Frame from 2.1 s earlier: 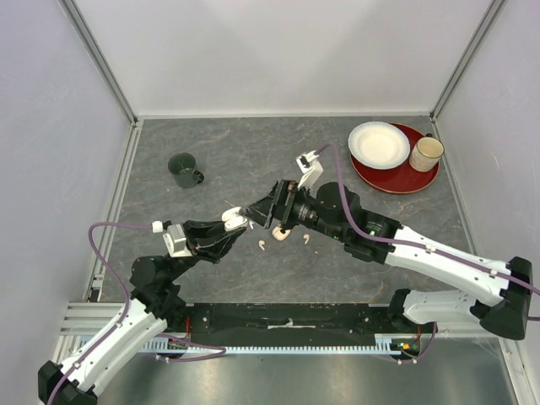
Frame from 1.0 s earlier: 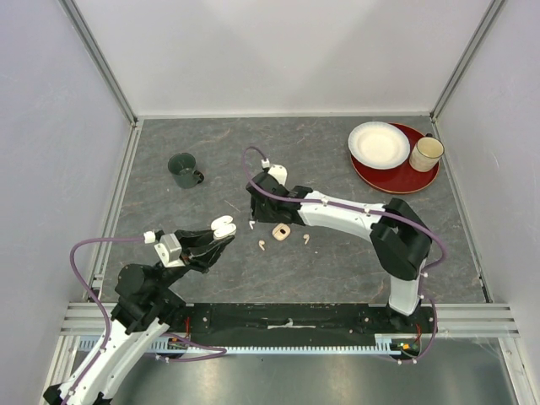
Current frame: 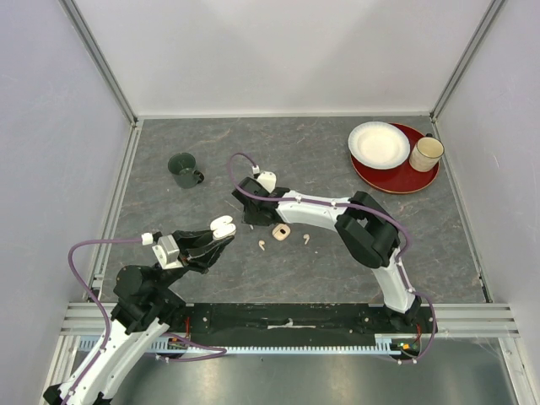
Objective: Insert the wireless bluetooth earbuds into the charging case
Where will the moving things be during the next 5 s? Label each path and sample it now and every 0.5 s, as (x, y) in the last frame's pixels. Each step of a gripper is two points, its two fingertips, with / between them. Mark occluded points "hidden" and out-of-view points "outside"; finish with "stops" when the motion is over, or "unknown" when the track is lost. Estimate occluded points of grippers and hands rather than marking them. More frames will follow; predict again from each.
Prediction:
robot's right gripper: (248, 219)/(258, 220) (249, 219)/(258, 220) (250, 219)/(257, 220) (252, 220)/(255, 220) (257, 218)/(262, 218) (258, 218)/(264, 218) (257, 219)/(265, 219) (256, 220)/(266, 220) (258, 220)/(265, 221) (259, 221)/(263, 221) (266, 216)/(270, 217)

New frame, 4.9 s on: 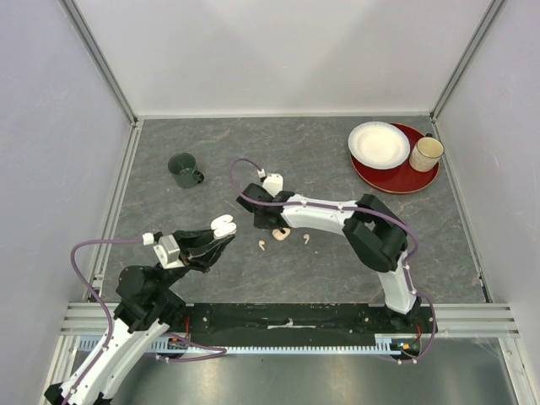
white charging case: (223, 226) (221, 219) (232, 213) (234, 214) (235, 217) stops
white earbud: hidden (283, 199) (292, 186) (258, 207) (235, 220) (227, 224) stops
robot's left gripper: (229, 227)/(233, 233) (228, 220)/(232, 226) (239, 214)/(242, 220) (241, 215)/(244, 221) (242, 219)/(246, 225) stops
robot's right gripper: (263, 220)/(267, 221) (285, 192)/(289, 193) (294, 181)/(297, 180) (258, 204)/(260, 201) (229, 220)/(232, 216) stops

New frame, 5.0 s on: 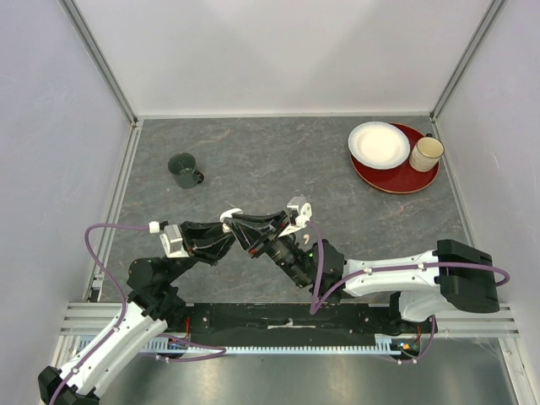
white charging case: (232, 220) (231, 219) (230, 218) (228, 218) (227, 218) (226, 218) (228, 220) (233, 223) (239, 227) (245, 227) (247, 227)
robot's left gripper: (240, 221)/(243, 227) (239, 220)/(242, 226) (237, 218)/(240, 224) (236, 218)/(239, 224) (235, 218)/(238, 224) (234, 218)/(238, 224) (234, 219)/(238, 225) (240, 224)/(243, 230) (245, 229)/(248, 236) (251, 229)/(253, 236) (253, 229)/(255, 236)
robot's right gripper: (228, 216)/(231, 214) (225, 217)/(229, 214) (225, 221)/(229, 218) (224, 220)/(228, 217) (219, 221)/(228, 215) (217, 219)/(231, 209) (229, 207)/(250, 195) (265, 160)/(291, 156) (250, 191)/(272, 186) (245, 200)/(266, 194) (244, 209)/(265, 203)

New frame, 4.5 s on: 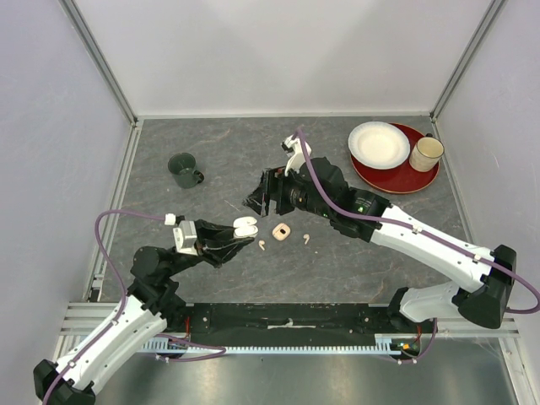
white charging case: (246, 227) (248, 227) (250, 226) (259, 213) (283, 192) (295, 190) (298, 194) (298, 196) stops
robot's left gripper: (251, 229)/(253, 236) (253, 229)/(255, 236) (254, 227)/(257, 233) (260, 211)/(263, 215) (286, 194)/(290, 194) (299, 192)/(302, 190) (303, 195)/(306, 192) (301, 198)/(304, 194) (299, 199)/(303, 195) (293, 203)/(301, 194) (278, 199)/(289, 192)
robot's right gripper: (245, 201)/(265, 194) (244, 210)/(265, 204) (248, 214)/(268, 208) (280, 204)/(304, 205) (323, 191)/(347, 199) (330, 198)/(356, 203) (332, 201)/(359, 205) (332, 202)/(359, 206) (331, 203)/(359, 207) (330, 204)/(357, 208) (325, 205)/(354, 209)

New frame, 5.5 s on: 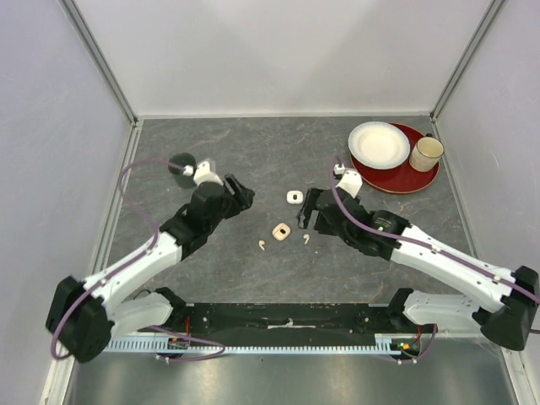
beige charging case: (281, 231) (281, 231) (281, 231) (281, 231) (283, 233) (283, 233) (284, 228) (286, 211) (286, 200) stops
robot's left gripper: (237, 199)/(253, 191) (211, 213)/(230, 204) (207, 219)/(227, 211) (206, 220)/(225, 212) (203, 223)/(223, 214) (204, 224)/(224, 215) (217, 217)/(236, 214) (242, 213)/(258, 216) (267, 209)/(282, 219) (278, 202)/(291, 209) (286, 201)/(294, 205)
robot's right gripper: (300, 215)/(328, 219) (278, 215)/(300, 230) (275, 218)/(295, 234) (276, 221)/(293, 236) (281, 226)/(292, 236) (281, 228)/(291, 236) (284, 223)/(293, 232) (286, 201)/(291, 213) (289, 190)/(292, 203) stops

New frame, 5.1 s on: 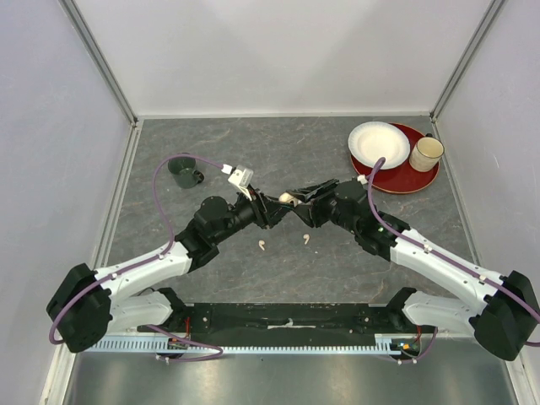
robot's right gripper: (289, 192)/(291, 206) (287, 191)/(292, 208) (289, 190)/(299, 204) (279, 194)/(284, 208) (280, 202)/(283, 214) (282, 206)/(284, 216) (283, 201)/(283, 213) (284, 196)/(283, 209) stops

